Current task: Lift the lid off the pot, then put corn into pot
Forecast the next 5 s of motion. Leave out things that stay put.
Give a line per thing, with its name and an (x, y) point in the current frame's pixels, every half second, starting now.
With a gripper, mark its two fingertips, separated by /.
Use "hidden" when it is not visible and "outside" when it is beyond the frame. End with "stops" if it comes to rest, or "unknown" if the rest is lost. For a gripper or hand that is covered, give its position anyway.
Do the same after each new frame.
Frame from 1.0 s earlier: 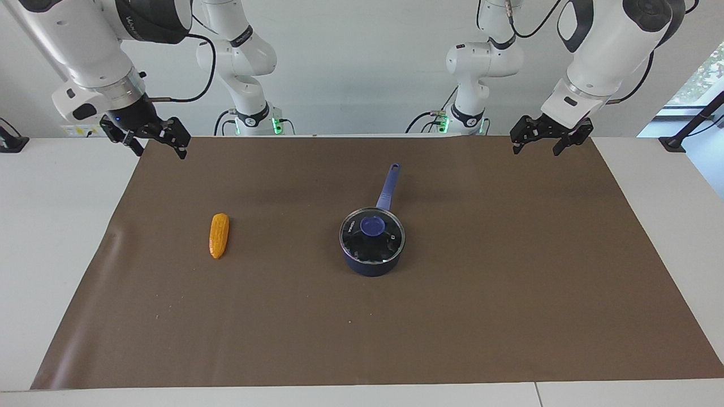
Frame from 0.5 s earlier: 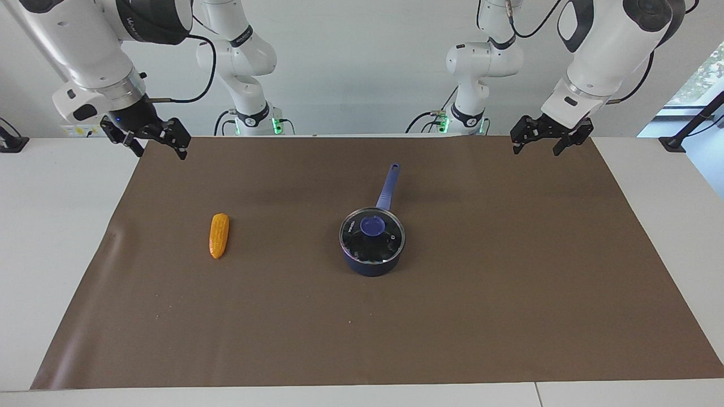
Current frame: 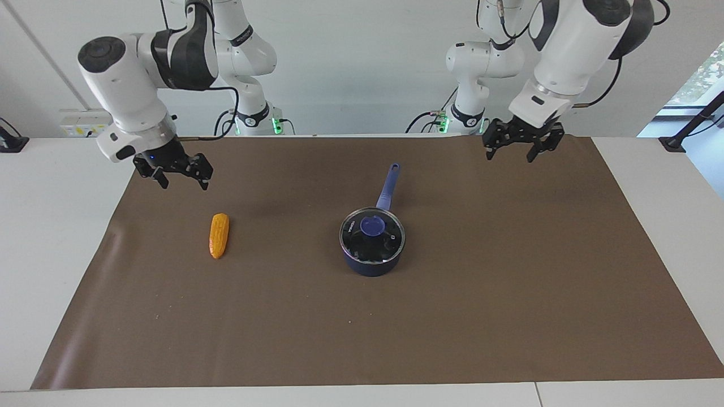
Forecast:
yellow corn cob: (219, 235) (219, 235) (219, 235) (219, 235) (221, 231) (234, 224) (245, 223) (251, 223) (273, 224) (344, 232) (370, 240)
glass lid with blue knob: (372, 234) (372, 234) (372, 234) (372, 234) (372, 234) (372, 234) (372, 234) (376, 220) (415, 212) (505, 220) (539, 232)
robot's left gripper: (492, 157)/(529, 158) (389, 203)/(425, 203) (359, 216)/(393, 217) (357, 224)/(391, 226) (356, 227)/(389, 228) (358, 229)/(385, 229) (360, 230)/(384, 230) (362, 217)/(386, 217) (430, 202)/(456, 199) (529, 215)/(554, 214) (533, 228)/(554, 227)
robot's right gripper: (166, 185)/(203, 187) (193, 221)/(224, 222) (203, 228)/(229, 228) (213, 228)/(226, 227) (215, 218)/(229, 217) (229, 214)/(244, 212) (239, 213)/(253, 211) (243, 213)/(257, 211) (283, 215)/(297, 213) (358, 227)/(372, 228) (364, 229)/(377, 230)

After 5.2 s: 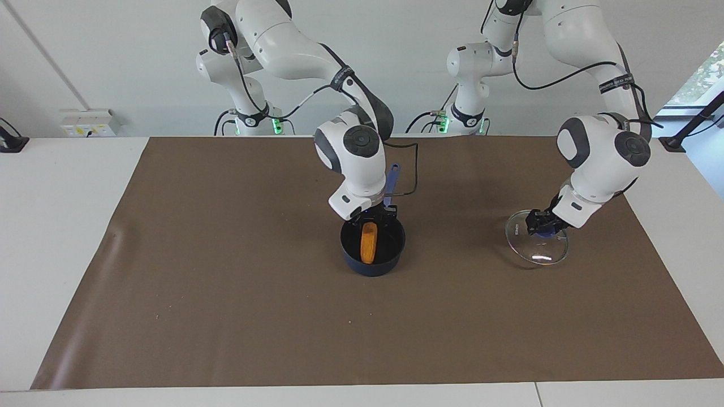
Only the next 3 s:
robot's left gripper: (531, 232)/(553, 231) (538, 233)/(559, 233) (538, 235)/(559, 235) (535, 234)/(562, 235) (532, 221)/(566, 224) (538, 165)/(576, 168) (529, 157)/(566, 160)
robot's right gripper: (359, 229)/(378, 230) (301, 228)/(336, 233) (184, 162)/(226, 165) (142, 156)/(183, 158) stops

